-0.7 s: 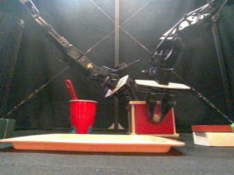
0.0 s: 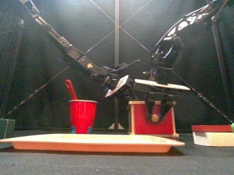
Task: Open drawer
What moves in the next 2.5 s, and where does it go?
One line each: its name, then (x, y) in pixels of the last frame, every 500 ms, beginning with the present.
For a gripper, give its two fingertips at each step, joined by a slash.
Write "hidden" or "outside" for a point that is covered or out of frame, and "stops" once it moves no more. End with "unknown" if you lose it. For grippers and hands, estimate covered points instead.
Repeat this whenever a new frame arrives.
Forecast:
red drawer with wooden knob: (153, 119) (155, 119) (157, 119) (160, 118) (161, 118) (162, 119)
robot's right gripper: (147, 117)/(161, 119) (152, 116)/(167, 119) (155, 117)/(169, 120) (155, 115)/(171, 119) (155, 112)/(171, 116) (156, 113)/(174, 117)

